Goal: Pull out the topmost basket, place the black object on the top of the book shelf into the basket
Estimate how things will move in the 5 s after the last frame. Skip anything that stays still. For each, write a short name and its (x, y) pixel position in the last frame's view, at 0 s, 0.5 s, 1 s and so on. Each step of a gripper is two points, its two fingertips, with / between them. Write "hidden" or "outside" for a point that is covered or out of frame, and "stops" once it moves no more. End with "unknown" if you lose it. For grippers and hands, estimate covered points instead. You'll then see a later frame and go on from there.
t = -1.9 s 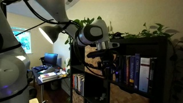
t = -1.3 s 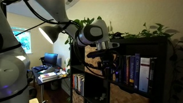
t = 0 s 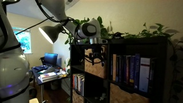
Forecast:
gripper: (103, 66)/(94, 65) (98, 63)/(92, 61) (92, 57)/(89, 55) (92, 56)/(90, 54) (91, 52)/(91, 49) (92, 51)/(93, 47) (93, 51)/(94, 46) (93, 52)/(94, 48) (92, 52)/(94, 48) (89, 50)/(90, 47) (87, 49)/(88, 47)

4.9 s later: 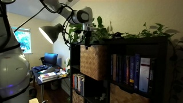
gripper: (87, 49)/(88, 47) (87, 49)/(88, 47) (88, 47)/(88, 45) (91, 40)/(90, 39) (100, 36)/(97, 37) (108, 37)/(103, 38) (111, 38)/(105, 39) (112, 38)/(106, 39) (113, 40)/(106, 40) (112, 40)/(107, 40) (108, 40)/(107, 40)

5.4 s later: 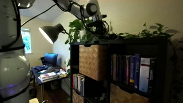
black cloth strap: (112, 36) (106, 37) (103, 37) (103, 38) stops
gripper: (103, 38)/(102, 38) (97, 36)/(97, 36) (92, 37)/(91, 37) (91, 40)/(91, 40) (96, 45)/(95, 45) (97, 45)/(95, 45) (99, 40)/(94, 40) (100, 38)/(94, 39) (100, 37)/(94, 37) (101, 36)/(95, 36) (105, 39)/(98, 40)

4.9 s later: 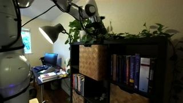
gripper: (104, 39)/(98, 39) (104, 40)/(100, 40) (99, 40)/(98, 40) (94, 41)/(93, 41) (95, 45)/(94, 45) (97, 42)/(93, 42) (96, 41)/(91, 42) (99, 38)/(94, 39) (105, 35)/(100, 37) (112, 35)/(106, 37) (115, 38)/(109, 39)

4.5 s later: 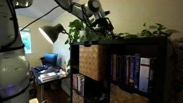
black cloth strap: (103, 39) (103, 39) (103, 39) (102, 39) (101, 39) (99, 39) (97, 40) (96, 41) (97, 41) (96, 42) (95, 43)
gripper: (113, 35)/(106, 37) (116, 38)/(109, 40) (115, 39)/(109, 40) (112, 40)/(110, 40) (107, 40)/(107, 40) (99, 40)/(99, 40) (92, 43)/(91, 43) (94, 44)/(92, 44) (98, 42)/(93, 43) (100, 44)/(94, 45) (101, 44)/(94, 45)

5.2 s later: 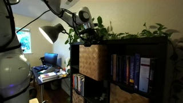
black cloth strap: (93, 44) (91, 45) (89, 45) (89, 45) (89, 45) (89, 45) (89, 45) hidden hidden hidden hidden
gripper: (99, 45)/(92, 46) (98, 43)/(92, 44) (97, 38)/(92, 39) (97, 36)/(92, 37) (92, 38)/(89, 38) (86, 40)/(85, 40) (85, 46)/(85, 46) (88, 49)/(88, 49) (91, 49)/(91, 49) (93, 50)/(93, 50) (94, 50)/(94, 50)

